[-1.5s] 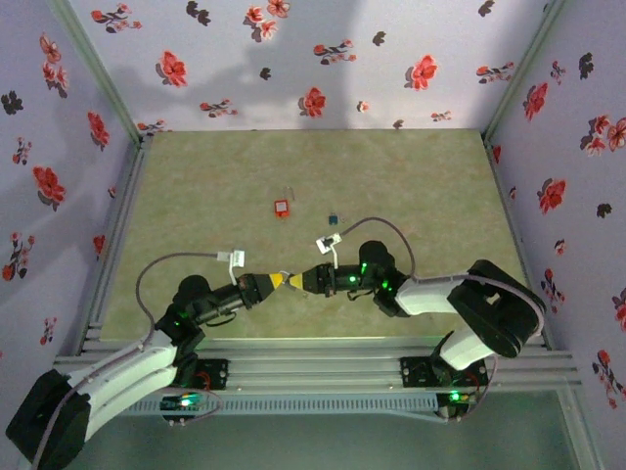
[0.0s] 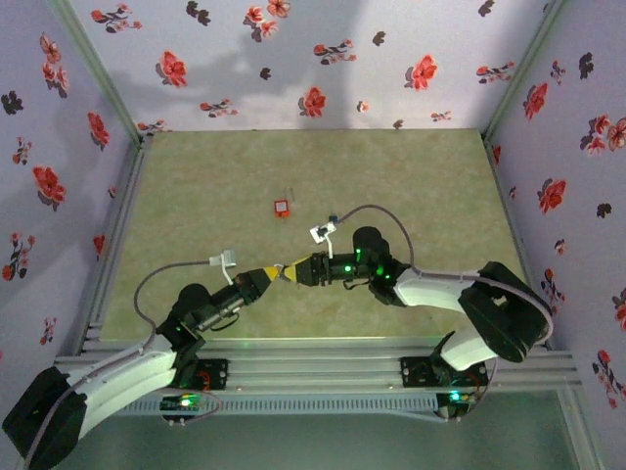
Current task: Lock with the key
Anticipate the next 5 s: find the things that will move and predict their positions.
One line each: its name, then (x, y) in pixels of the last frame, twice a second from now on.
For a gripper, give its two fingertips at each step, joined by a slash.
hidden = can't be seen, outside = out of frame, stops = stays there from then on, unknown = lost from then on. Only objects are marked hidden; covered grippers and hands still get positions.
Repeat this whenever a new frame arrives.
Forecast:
black padlock: (283, 272) (288, 267) (293, 262) (299, 257) (305, 253) (308, 257) stops
silver keys on a ring: (291, 281) (299, 275) (306, 269) (312, 265) (318, 262) (321, 266) stops
robot's left gripper: (276, 269)/(276, 269) (275, 271)/(276, 270) (283, 262)/(284, 261) (294, 250)/(294, 250) (297, 250)/(297, 250) (301, 254)/(301, 254) stops
robot's right gripper: (287, 272)/(290, 269) (311, 261)/(326, 248) (330, 265)/(351, 255) (329, 267)/(348, 261) (328, 264)/(338, 262) (324, 262)/(331, 260) (323, 261)/(329, 260) (322, 262)/(327, 261) stops

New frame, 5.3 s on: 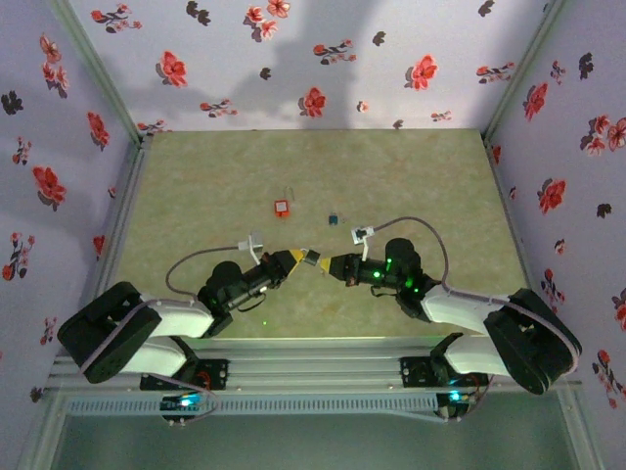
black padlock: (309, 257) (309, 255) (309, 254) (314, 255) (333, 258) (333, 255) (333, 250) (329, 247) stops
silver keys on a ring: (323, 267) (335, 261) (347, 255) (359, 249) (366, 248) (365, 248) (364, 249) (362, 251) (359, 254) (356, 254) (357, 248)
robot's left gripper: (301, 253)/(301, 252) (293, 250)/(293, 249) (288, 250)/(288, 250) (309, 248)/(309, 248) (333, 249)/(333, 249) (328, 248)/(329, 248) (330, 243)/(330, 243) (323, 240)/(327, 240) (311, 220)/(327, 221) (260, 184)/(294, 187) (205, 196)/(245, 192)
robot's right gripper: (323, 262)/(323, 262) (323, 263)/(323, 263) (336, 256)/(336, 256) (366, 247)/(366, 247) (370, 248)/(370, 248) (370, 248)/(370, 248) (368, 249)/(368, 249) (366, 251)/(366, 251) (364, 255)/(364, 255) (360, 252)/(360, 252) (361, 247)/(361, 248)

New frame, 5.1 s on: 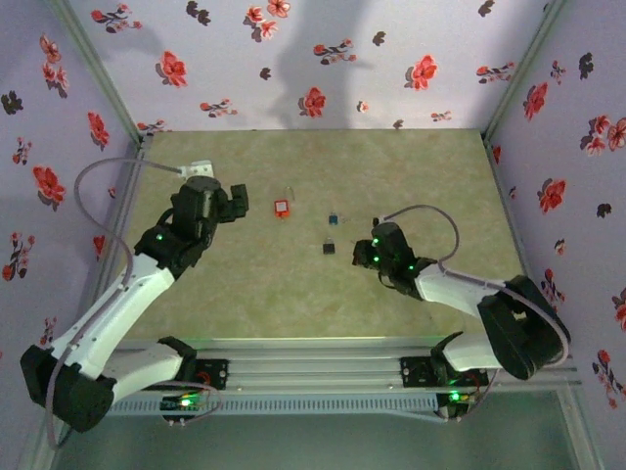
silver keys on a ring: (357, 247) (348, 246) (343, 248) stops
robot's left gripper: (195, 193)/(235, 187) (183, 191)/(224, 182) (182, 190)/(224, 181) (182, 189)/(223, 181) (181, 190)/(222, 181) (176, 190)/(217, 180) (172, 190)/(214, 180) (169, 190)/(211, 179) stops
robot's right gripper: (359, 247)/(359, 247) (349, 243)/(350, 243) (342, 241)/(342, 241) (338, 240)/(344, 241) (333, 227)/(349, 230) (298, 212)/(330, 211) (284, 210)/(316, 207) (278, 212)/(309, 208) (274, 215)/(300, 210) (273, 218)/(296, 212) (274, 215)/(293, 210)

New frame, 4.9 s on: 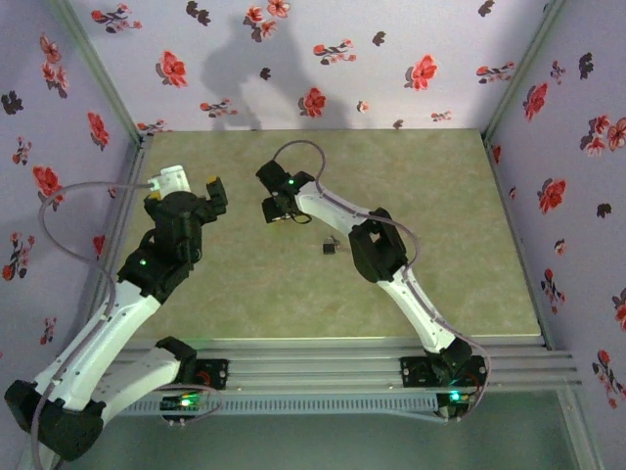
red padlock with long shackle: hidden hidden hidden hidden (285, 225) (286, 234) (288, 246) (287, 255) stops
robot's left gripper: (166, 190)/(208, 179) (166, 191)/(208, 179) (166, 190)/(208, 179) (168, 191)/(210, 180) (175, 186)/(216, 174) (206, 198)/(239, 184) (243, 214)/(262, 201) (261, 221)/(272, 208) (281, 229)/(291, 219) (285, 232)/(295, 224) (285, 240)/(294, 232)
robot's right gripper: (273, 216)/(293, 210) (278, 214)/(291, 210) (281, 214)/(286, 211) (285, 222)/(293, 218) (287, 235)/(296, 232) (291, 255)/(298, 251) (295, 266)/(300, 262) (292, 272)/(297, 268) stops

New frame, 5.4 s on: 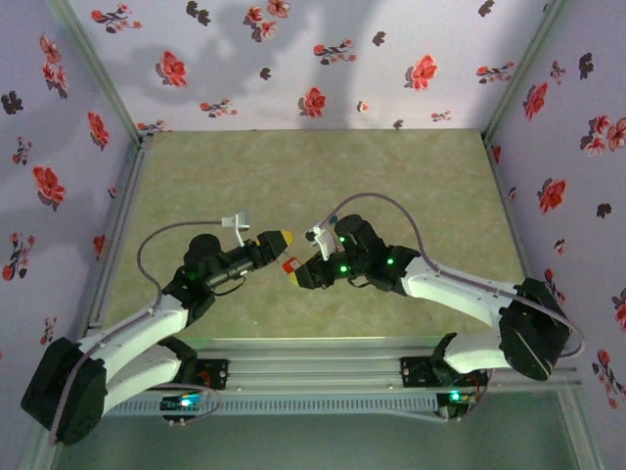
robot's left gripper: (283, 242)/(292, 236) (284, 243)/(291, 238) (283, 245)/(288, 241) (282, 245)/(285, 244) (283, 246)/(283, 245) (280, 247)/(280, 246) (275, 247)/(276, 246) (276, 248)/(277, 247) (277, 251)/(278, 250) (277, 255)/(278, 254) (280, 257)/(281, 256)

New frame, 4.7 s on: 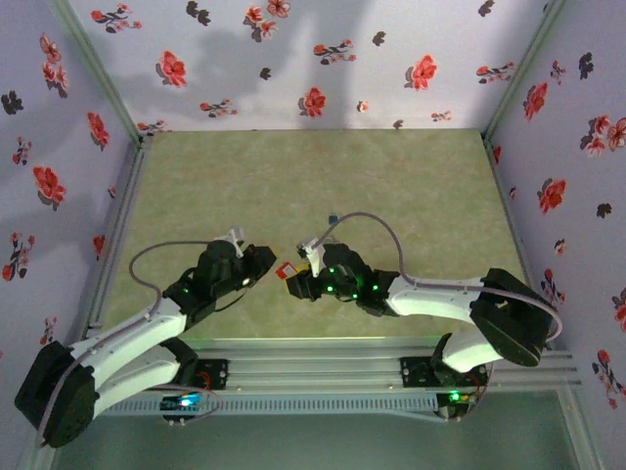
red padlock with long shackle: (282, 266) (287, 270) (289, 271) (298, 261) (312, 244) (302, 252) (291, 260) (291, 265) (291, 269) stops
robot's left gripper: (277, 255)/(278, 254) (283, 260)/(283, 259) (285, 260)/(286, 259) (293, 271)/(296, 269) (274, 270)/(285, 262) (266, 273)/(281, 265) (273, 272)/(289, 263) (279, 272)/(291, 265) (283, 270)/(292, 266) stops
robot's right gripper: (288, 277)/(295, 271) (293, 280)/(300, 274) (296, 281)/(303, 275) (306, 263)/(314, 259) (311, 255)/(320, 251) (299, 264)/(306, 258) (294, 274)/(300, 266) (290, 282)/(296, 273) stops

